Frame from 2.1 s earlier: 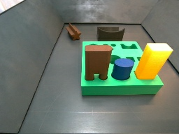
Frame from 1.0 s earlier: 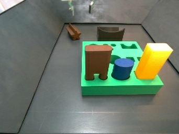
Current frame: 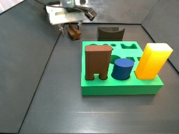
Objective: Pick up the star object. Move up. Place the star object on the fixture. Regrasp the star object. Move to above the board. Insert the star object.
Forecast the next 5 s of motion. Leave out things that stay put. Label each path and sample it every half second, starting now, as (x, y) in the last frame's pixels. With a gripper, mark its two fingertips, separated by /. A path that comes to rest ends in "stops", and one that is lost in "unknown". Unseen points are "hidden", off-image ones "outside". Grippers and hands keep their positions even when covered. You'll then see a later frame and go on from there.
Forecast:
brown star-shaped peg: (73, 32) (73, 32) (72, 32) (72, 26) (72, 21) (71, 12) (71, 3) (71, 0) hidden hidden hidden
gripper: (79, 32)/(65, 34) (75, 33)/(68, 34) (74, 32)/(68, 34) (74, 29)/(68, 31) (74, 23)/(67, 24) (73, 14)/(66, 15) (72, 4)/(65, 5) outside outside outside outside

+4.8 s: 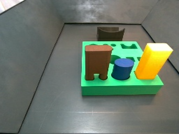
brown star-shaped peg: hidden hidden (106, 0) (111, 1) (111, 11) (111, 25) (110, 28) stops
gripper: outside (104, 0)/(96, 1) (110, 2)/(102, 1) (116, 4)/(108, 4) (114, 20)/(106, 20) (113, 32)/(106, 32) (116, 35)/(103, 35) (120, 27)/(104, 27) (122, 16)/(105, 16) (126, 4)/(107, 3) (128, 2)/outside

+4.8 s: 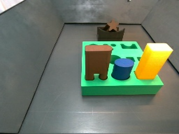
brown star-shaped peg: (110, 28) (110, 28) (110, 28) (110, 28) (110, 28) (110, 28) (110, 28) (110, 28) (111, 28) (112, 23) (115, 11)
gripper: (128, 2)/outside (128, 2)/outside (127, 1)/outside outside outside (123, 2)/(104, 1) (120, 16)/(102, 16) (118, 26)/(102, 26) (118, 28)/(102, 28) (115, 27)/(107, 27) (120, 12)/(112, 12)

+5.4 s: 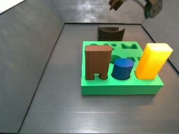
brown star-shaped peg: (117, 1) hidden hidden hidden hidden hidden (94, 0) (96, 0) (97, 3) (98, 8) (98, 12)
gripper: (123, 1)/outside outside outside outside outside outside outside outside outside outside outside

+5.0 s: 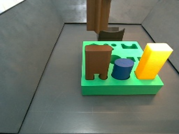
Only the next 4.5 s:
brown star-shaped peg: (98, 12) (98, 19) (99, 27) (98, 36) (97, 42) (97, 46) (96, 46) (97, 47) (97, 48) (96, 55)
gripper: outside (107, 5)/(93, 3) (107, 21)/(95, 18) (106, 32)/(94, 29) (104, 42)/(93, 38) (104, 43)/(93, 39) (103, 43)/(93, 39) (104, 44)/(94, 40) (104, 44)/(94, 40) (102, 51)/(92, 48)

